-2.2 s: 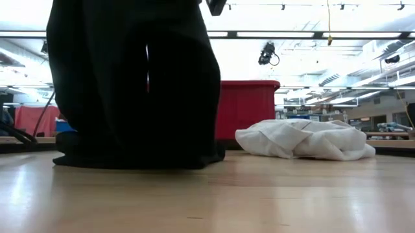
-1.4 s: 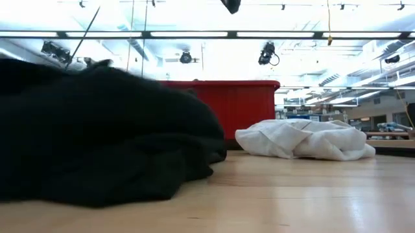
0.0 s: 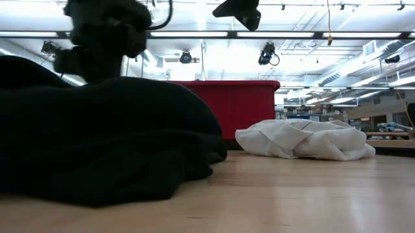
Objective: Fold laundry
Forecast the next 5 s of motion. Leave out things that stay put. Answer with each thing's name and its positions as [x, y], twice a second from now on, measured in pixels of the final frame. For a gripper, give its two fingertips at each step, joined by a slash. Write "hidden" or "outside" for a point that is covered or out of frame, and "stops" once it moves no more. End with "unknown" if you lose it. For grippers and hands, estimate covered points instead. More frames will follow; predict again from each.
black shirt: [101, 136] [101, 137] [101, 137] [101, 136] [101, 135] [113, 128] [128, 119] [143, 110] [140, 98] [137, 86] [109, 102]
robot's left gripper: [105, 101]/[115, 94] [95, 115]/[100, 114] outside [83, 71]/[94, 65] [58, 101]/[71, 99] [77, 128]/[78, 127] [160, 8]/[160, 7] outside outside outside outside
robot's right gripper: outside/[214, 12] [217, 0]/[216, 17] outside/[237, 16] outside/[225, 15] outside/[225, 9] outside/[225, 8] outside/[228, 9] outside outside [213, 12]/[213, 32] [202, 87]/[197, 107]

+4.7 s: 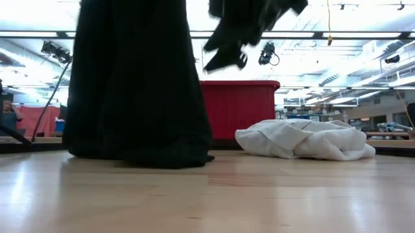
black shirt: [136, 81] [90, 116] [94, 130] [97, 131] [105, 128] [153, 98] [206, 56] [202, 47] [195, 43] [189, 55] [217, 65]
robot's right gripper: [205, 48]/[204, 68] [204, 91]/[199, 110] [221, 76]/[209, 97] [188, 108]/[187, 119] [181, 138]/[182, 141] outside outside outside outside outside outside

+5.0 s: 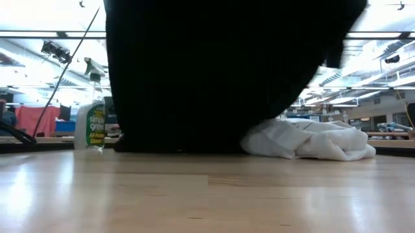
black shirt: [217, 65] [198, 81] [188, 81] [199, 102] [197, 106] [187, 104] [179, 105] [172, 108] [165, 110] [160, 113] [154, 120]
white shirt: [307, 140] [310, 140] [318, 140] hidden hidden [347, 140] stops
robot's left gripper: outside outside outside outside outside outside [20, 17]/[20, 17] [72, 34]/[72, 34] [55, 19]/[55, 19] [49, 15]/[49, 15] [64, 22]/[64, 22]
robot's right gripper: outside outside outside outside [350, 11]/[349, 12] [299, 38]/[298, 38] [281, 54]/[281, 54] [267, 57]/[268, 57] [263, 58]/[263, 58] [249, 49]/[249, 49] [248, 66]/[251, 67]

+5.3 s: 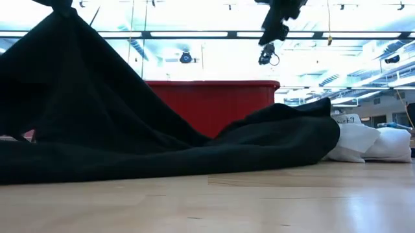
black shirt: [146, 124] [148, 126] [149, 126] [149, 126] [150, 126] [150, 126] [157, 133] [162, 139] [165, 138] stops
robot's left gripper: [66, 20]/[66, 20] [73, 24]/[73, 24] [78, 26]/[78, 26] [76, 25]/[76, 25] [78, 24]/[78, 24] [85, 23]/[85, 23] [66, 16]/[77, 4] outside [64, 22]/[55, 18] [72, 54]/[72, 54] [70, 109]/[70, 107]
robot's right gripper: [262, 29]/[258, 45] [245, 44]/[240, 66] [176, 57]/[180, 74] [116, 29]/[122, 40] [103, 31]/[110, 40] [107, 37]/[108, 39] [107, 60]/[107, 60] [109, 74]/[109, 75] [122, 67]/[122, 68] stops

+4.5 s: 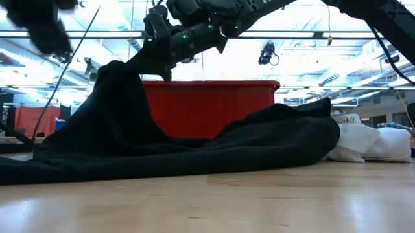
black shirt: [165, 138] [165, 138] [165, 138] [165, 138] [161, 138] [156, 137] [150, 137] [165, 148] [169, 150] stops
robot's left gripper: [72, 54]/[72, 54] [70, 109]/[70, 107] [84, 114]/[86, 117] [88, 125]/[89, 125] [37, 73]/[37, 73] outside outside outside outside outside outside
robot's right gripper: [122, 66]/[122, 66] [122, 67]/[123, 67] [122, 66]/[122, 66] [119, 63]/[119, 64] [122, 64]/[123, 66] [120, 59]/[127, 68] [123, 38]/[128, 50] [133, 33]/[136, 46] [173, 5]/[172, 23] outside outside

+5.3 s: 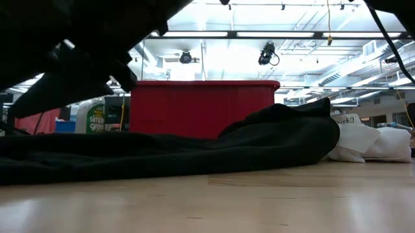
black shirt: [169, 150] [169, 150] [156, 115] [163, 99] [165, 97] [168, 95] [170, 87] [172, 78] [156, 58] [120, 39] [125, 54]
white shirt: [347, 140] [347, 140] [348, 140] [350, 140] [350, 140] [350, 140] [339, 140] [326, 139] stops
robot's left gripper: outside outside outside outside [73, 80]/[83, 57] [95, 114]/[105, 119] [93, 26]/[93, 26] outside outside outside outside
robot's right gripper: outside/[19, 109] outside/[31, 165] [56, 100]/[58, 101] outside [141, 2]/[142, 2] outside outside outside outside outside outside

